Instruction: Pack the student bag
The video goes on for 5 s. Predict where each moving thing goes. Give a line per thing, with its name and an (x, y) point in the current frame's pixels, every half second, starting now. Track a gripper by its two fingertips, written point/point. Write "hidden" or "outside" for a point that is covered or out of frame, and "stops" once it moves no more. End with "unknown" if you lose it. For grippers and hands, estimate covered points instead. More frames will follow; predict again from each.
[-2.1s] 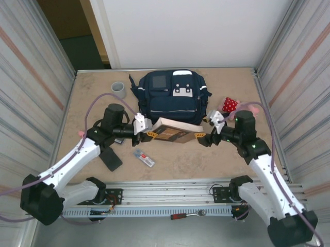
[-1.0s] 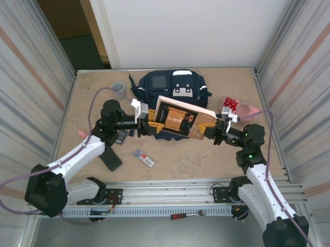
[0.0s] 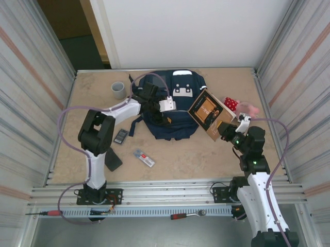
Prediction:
brown and black book: (212, 114) (223, 112) (223, 113) (206, 117) (192, 118) (185, 111) (186, 107) hidden hidden (175, 104) (183, 110)
navy blue backpack: (172, 103) (173, 104) (174, 106) (174, 108) (175, 110) (175, 110) (174, 109) (173, 109) (174, 110) (174, 110) (180, 114)
robot's left gripper: (168, 104)/(170, 119) (169, 115)/(170, 115) (171, 97)/(171, 98) (173, 92)/(174, 93) (176, 94)/(176, 94) (176, 93)/(177, 94) (174, 92)/(174, 92) (174, 91)/(174, 91) (175, 92)/(176, 92) (175, 91)/(175, 91) (176, 101)/(177, 101)
robot's right gripper: (219, 122)/(220, 122) (221, 123)/(222, 123) (234, 114)/(235, 116) (214, 125)/(215, 127) (200, 120)/(200, 121) (191, 115)/(191, 117) (190, 112)/(190, 114) (192, 113)/(193, 114) (180, 103)/(180, 104) (180, 107)/(185, 117) (198, 116)/(205, 126)

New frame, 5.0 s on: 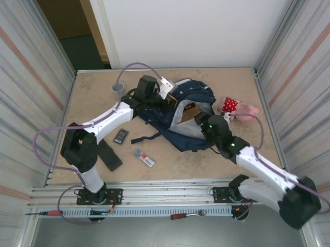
robot's left gripper: (176, 100)/(177, 101) (178, 117)/(183, 122) (153, 104)/(162, 108) (141, 114)/(150, 115) (140, 117)/(147, 116) (140, 116)/(148, 116) (144, 121)/(150, 122) (153, 126)/(157, 128) (157, 123)/(157, 124) (158, 127)/(158, 127) (162, 132)/(162, 133)
robot's right gripper: (198, 116)/(204, 126) (206, 117)/(218, 121) (181, 135)/(192, 126) (177, 156)/(183, 141) (179, 152)/(182, 143) (187, 135)/(187, 134) (194, 125)/(194, 125) (194, 124)/(194, 124) (194, 124)/(194, 124) (192, 126)/(193, 126) (186, 127)/(186, 127)

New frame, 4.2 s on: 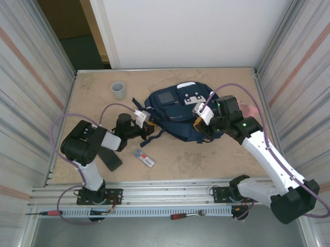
navy blue backpack: (184, 112) (183, 113) (182, 114) (181, 115) (181, 116) (181, 118) stops
robot's left gripper: (156, 125)/(157, 125) (161, 129)/(161, 129) (160, 134)/(160, 135) (158, 137)/(158, 137) (160, 138)/(160, 138) (164, 144)/(164, 144) (162, 144)/(162, 144) (165, 147)/(165, 147) (165, 145)/(165, 146) stops
robot's right gripper: (194, 124)/(195, 124) (188, 128)/(188, 128) (183, 128)/(190, 122) (186, 139)/(196, 146) (185, 140)/(192, 147) (188, 138)/(194, 146) (191, 135)/(197, 144) (190, 136)/(190, 136) (189, 122)/(189, 122) (188, 131)/(194, 138) (189, 131)/(196, 140)

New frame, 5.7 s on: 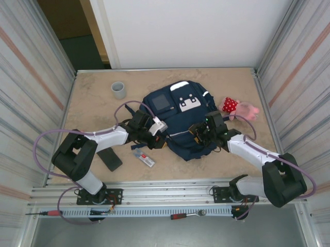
navy blue backpack: (182, 119) (180, 117) (178, 114) stops
robot's left gripper: (166, 144)/(166, 144) (166, 144)/(166, 144) (168, 144)/(169, 144) (175, 143)/(177, 147) (161, 122)/(166, 137) (165, 115)/(169, 132) (167, 115)/(170, 132) (171, 116)/(173, 134) (177, 117)/(178, 130) (178, 123)/(178, 124) (178, 121)/(178, 122)
robot's right gripper: (191, 131)/(194, 136) (192, 133)/(192, 133) (191, 118)/(191, 118) (190, 114)/(190, 114) (189, 110)/(190, 110) (190, 107)/(190, 107) (191, 108)/(191, 108) (191, 109)/(191, 109) (189, 110)/(190, 110) (189, 110)/(193, 113) (186, 137)/(194, 138)

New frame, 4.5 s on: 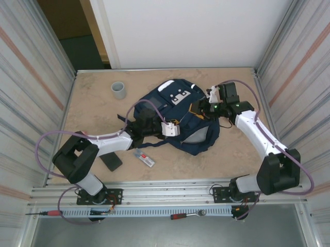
robot's left gripper: (178, 123)/(178, 124) (178, 121)/(178, 122) (179, 118)/(180, 119) (180, 118)/(180, 119) (180, 118)/(180, 119) (180, 118)/(180, 119) (178, 118)/(179, 119) (174, 112)/(178, 121) (149, 129)/(159, 129) (151, 121)/(159, 118) (152, 127)/(159, 122)
robot's right gripper: (189, 110)/(193, 113) (185, 138)/(193, 139) (180, 142)/(189, 144) (186, 135)/(192, 136) (189, 136)/(190, 136) (187, 137)/(192, 138) (188, 138)/(188, 138) (188, 139)/(189, 139) (185, 142)/(186, 142) (176, 140)/(177, 140) (172, 139)/(173, 139)

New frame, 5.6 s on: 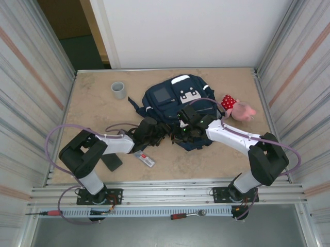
navy blue backpack: (181, 111) (181, 111) (181, 111) (179, 111) (172, 110) (171, 110) (171, 110) (168, 111) (165, 113) (163, 114) (162, 115)
robot's left gripper: (164, 136)/(169, 129) (164, 131)/(168, 124) (168, 129)/(168, 129) (160, 127)/(160, 127) (144, 118)/(144, 118) (147, 130)/(152, 124) (157, 135)/(157, 135) (148, 131)/(148, 131) (141, 131)/(141, 131) (140, 134)/(144, 132) (160, 115)/(170, 123)
robot's right gripper: (172, 139)/(172, 139) (172, 140)/(172, 140) (174, 140)/(174, 140) (186, 140)/(186, 140) (178, 141)/(178, 141) (172, 141)/(172, 141) (174, 141)/(174, 141) (194, 134)/(194, 134) (201, 125)/(201, 125) (201, 119)/(201, 119) (194, 122)/(194, 122)

